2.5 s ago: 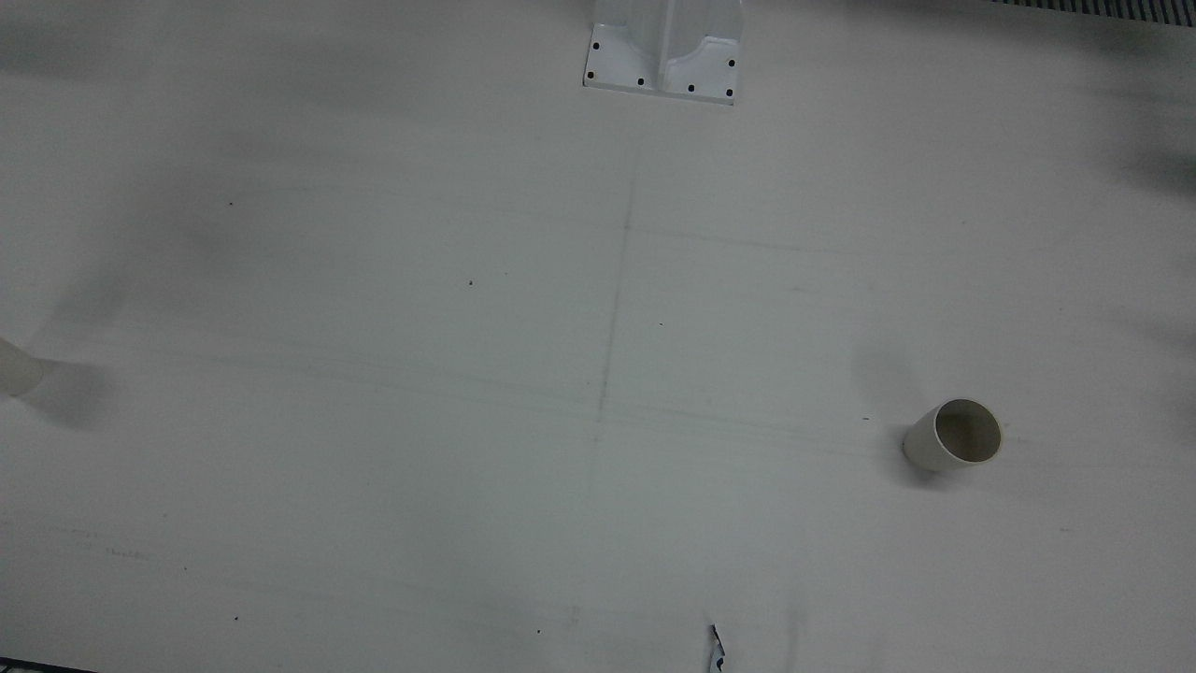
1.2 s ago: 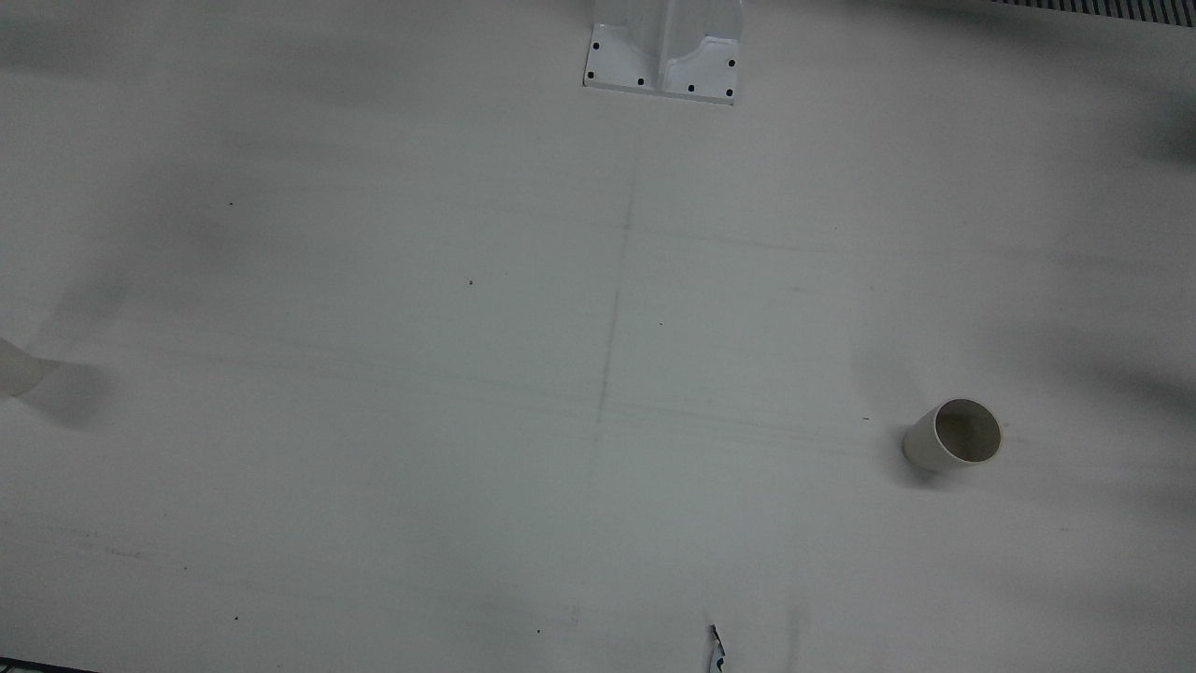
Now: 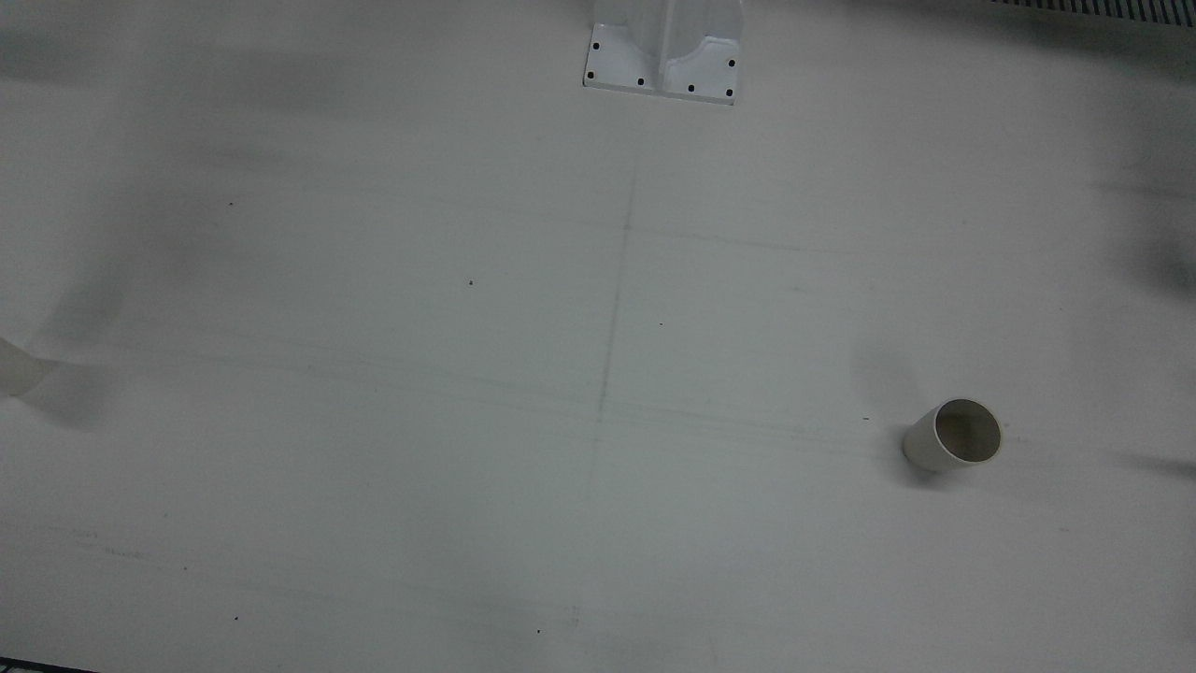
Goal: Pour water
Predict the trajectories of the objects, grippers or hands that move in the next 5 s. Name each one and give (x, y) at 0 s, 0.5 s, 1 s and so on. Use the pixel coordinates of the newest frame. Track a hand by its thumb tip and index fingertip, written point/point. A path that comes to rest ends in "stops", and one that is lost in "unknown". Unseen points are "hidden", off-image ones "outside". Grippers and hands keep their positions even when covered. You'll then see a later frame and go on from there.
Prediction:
white paper cup: (953, 436) (953, 436) (953, 436) (953, 436) (954, 436) (956, 436) (958, 436) (949, 428) (935, 418) (919, 417) (901, 420)
right robot hand: outside outside (1035, 338)/(1056, 495) (985, 357)/(1009, 509) (947, 373)/(972, 505) (938, 379)/(962, 480) (929, 385)/(952, 455) (917, 384)/(939, 443) (903, 379)/(926, 436) (886, 379)/(908, 435) (868, 382)/(889, 438)

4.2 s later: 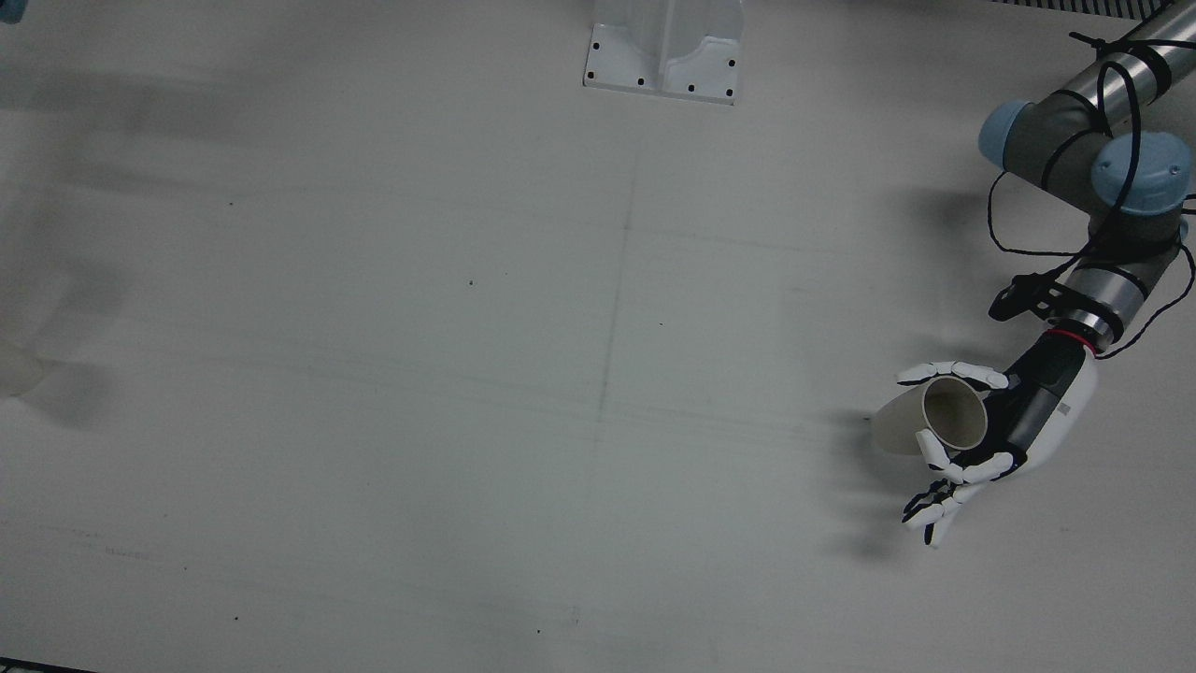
white paper cup: (931, 415) (913, 418) (895, 421) (887, 421) (882, 419) (869, 413) (789, 387) (663, 350) (604, 331) (572, 312) (553, 300)
white paper cup: (8, 366) (8, 366) (8, 366) (6, 355) (4, 339) (2, 325) hidden (30, 196) (341, 235) (414, 263) (424, 286)
left robot hand: outside outside outside outside outside outside outside outside (392, 224)/(456, 288) (426, 247)/(488, 316) (432, 268)/(488, 343)
right robot hand: (899, 378)/(921, 434) (880, 380)/(902, 436) (862, 382)/(883, 439) (853, 382)/(874, 437) (848, 380)/(870, 434) (836, 374)/(857, 428) (760, 348)/(768, 401) (636, 313)/(631, 364) (578, 290)/(567, 340) (545, 268)/(532, 321) (525, 254)/(511, 308)

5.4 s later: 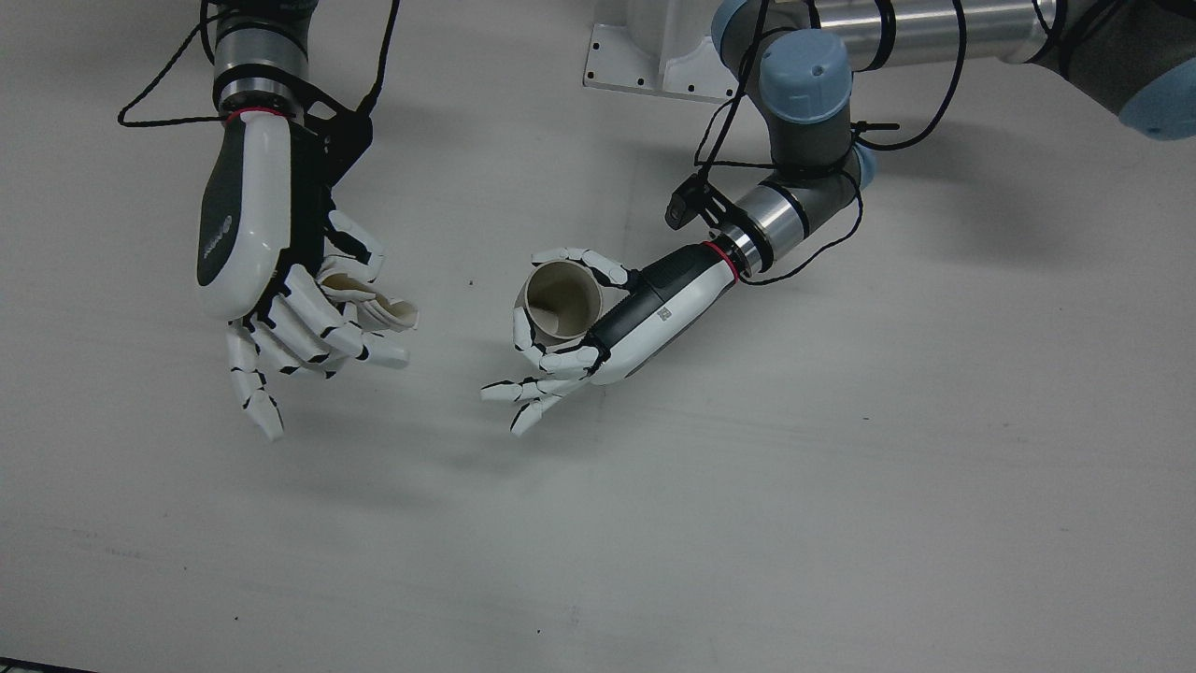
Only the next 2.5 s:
white paper cup: (562, 303) (706, 380) (850, 458) (969, 490) (1078, 500) (1146, 507)
right robot hand: (534, 260)/(520, 310) (674, 337)/(676, 393) (814, 413)/(833, 475) (930, 447)/(960, 508) (1035, 461)/(1073, 519) (1101, 469)/(1144, 525)

